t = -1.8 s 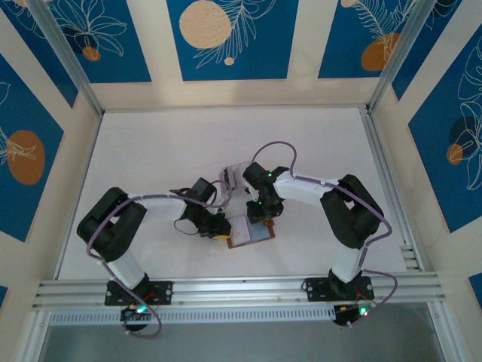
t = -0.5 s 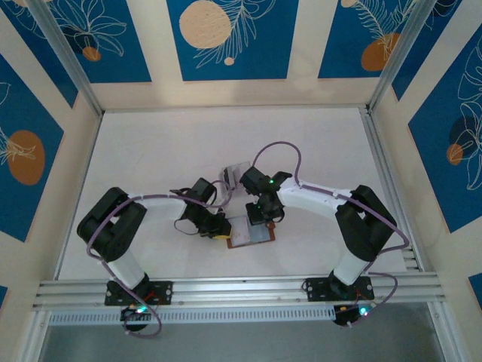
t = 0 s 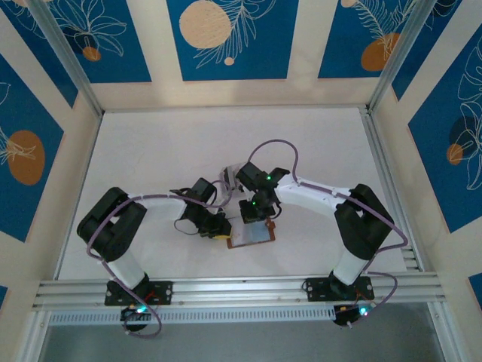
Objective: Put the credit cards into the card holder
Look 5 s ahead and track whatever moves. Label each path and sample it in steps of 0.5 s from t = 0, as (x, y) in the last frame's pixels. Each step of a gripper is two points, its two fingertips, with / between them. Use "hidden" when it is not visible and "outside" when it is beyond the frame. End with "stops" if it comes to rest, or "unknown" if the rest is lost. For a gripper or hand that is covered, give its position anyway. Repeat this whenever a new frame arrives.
robot's left gripper: (228, 237)/(231, 236) (229, 237)/(231, 236) (229, 237)/(231, 236) (228, 236)/(231, 235) (220, 231)/(224, 230) (207, 215)/(213, 213) (213, 199)/(218, 196) (212, 210)/(217, 207) (222, 228)/(227, 226) (221, 233)/(226, 231) (221, 233)/(226, 231)
robot's right gripper: (247, 221)/(249, 220) (248, 231)/(256, 231) (249, 226)/(249, 226) (237, 232)/(241, 232) (230, 229)/(240, 230) (230, 206)/(240, 207) (249, 189)/(256, 189) (257, 226)/(267, 227) (252, 231)/(262, 232) (236, 229)/(245, 230) (229, 231)/(240, 232)

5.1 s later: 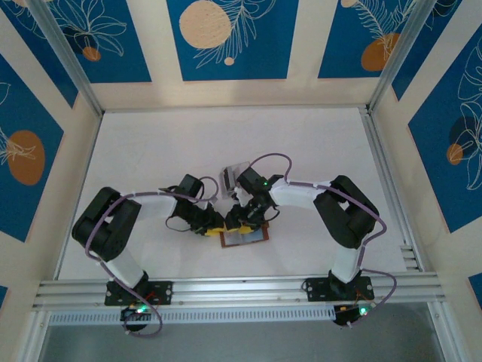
robot's left gripper: (221, 233)/(226, 231) (222, 233)/(226, 230) (220, 231)/(225, 227) (205, 221)/(213, 217) (189, 213)/(197, 207) (197, 190)/(204, 186) (217, 177)/(222, 173) (220, 180)/(225, 177) stops
robot's right gripper: (228, 231)/(239, 232) (225, 230)/(239, 233) (225, 229)/(239, 232) (219, 228)/(234, 230) (217, 224)/(229, 223) (237, 183)/(245, 183) (240, 173)/(248, 173) (235, 174)/(243, 175) (232, 176)/(238, 177) stops

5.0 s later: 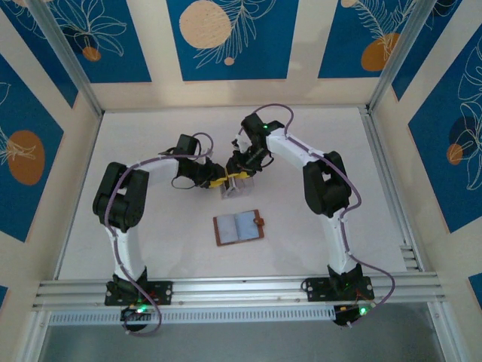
pale pink credit card: (233, 179) (233, 179) (235, 178) (238, 175) (245, 167) (245, 196) (244, 221) (243, 229) (243, 232) (241, 233) (237, 229)
robot's left gripper: (223, 182)/(228, 179) (224, 182)/(228, 179) (224, 182)/(228, 179) (224, 182)/(228, 179) (213, 172)/(218, 168) (229, 215)/(236, 214) (222, 227)/(229, 227) stops
robot's right gripper: (228, 176)/(235, 177) (229, 176)/(235, 176) (234, 176)/(237, 176) (239, 172)/(240, 172) (249, 163)/(250, 163) (253, 196)/(254, 196) (248, 217)/(248, 217) (247, 225)/(248, 225) (247, 228)/(247, 228) (245, 228)/(245, 228) (241, 224)/(241, 224)

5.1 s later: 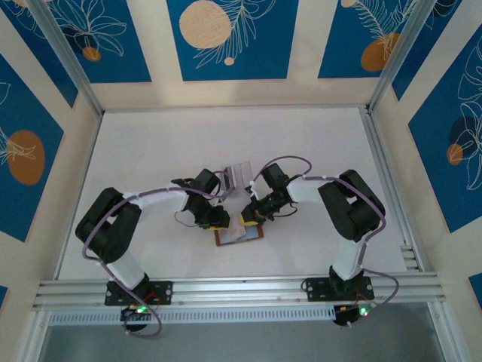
pale pink credit card: (236, 228) (232, 228) (230, 229) stops
robot's left gripper: (221, 228)/(227, 228) (221, 228)/(227, 228) (220, 228)/(226, 227) (213, 234)/(215, 233) stops
robot's right gripper: (240, 223)/(241, 223) (238, 225)/(238, 225) (235, 227)/(236, 227) (235, 227)/(235, 227) (232, 228)/(232, 228) (232, 228)/(232, 228) (229, 227)/(237, 228) (234, 225)/(246, 226) (251, 215)/(267, 214) (251, 220)/(265, 216) (265, 221)/(266, 221)

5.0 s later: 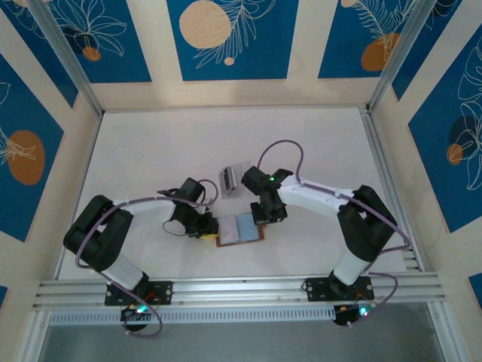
robot's left gripper: (215, 236)/(219, 235) (221, 236)/(225, 235) (216, 238)/(221, 236) (195, 232)/(201, 229) (193, 226)/(200, 223) (199, 215)/(206, 213) (219, 212)/(225, 211) (228, 216)/(233, 215) (227, 219)/(232, 218) stops
robot's right gripper: (265, 221)/(266, 221) (242, 218)/(243, 218) (219, 224)/(220, 225) (212, 227)/(220, 227) (210, 216)/(222, 214) (252, 217)/(257, 217) (241, 235)/(243, 235) (238, 234)/(242, 234) (240, 220)/(249, 220) (243, 225)/(254, 227) (239, 230)/(243, 231)

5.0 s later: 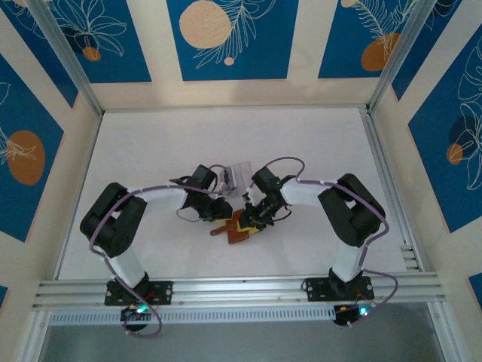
brown leather card holder: (237, 227) (255, 213) (284, 221) (266, 220) stops
robot's left gripper: (228, 220)/(232, 219) (211, 218)/(220, 216) (200, 224)/(210, 222) (198, 226)/(210, 223) (207, 220)/(220, 217) (236, 214)/(250, 214) (240, 215)/(254, 217) stops
robot's right gripper: (239, 230)/(243, 231) (259, 218)/(260, 218) (293, 223)/(295, 222) (257, 224)/(266, 219) (248, 211)/(261, 208) (277, 211)/(284, 212) (278, 210)/(281, 211) (280, 210)/(281, 211) (275, 211)/(276, 211) (269, 214)/(270, 214) (265, 215)/(266, 215)

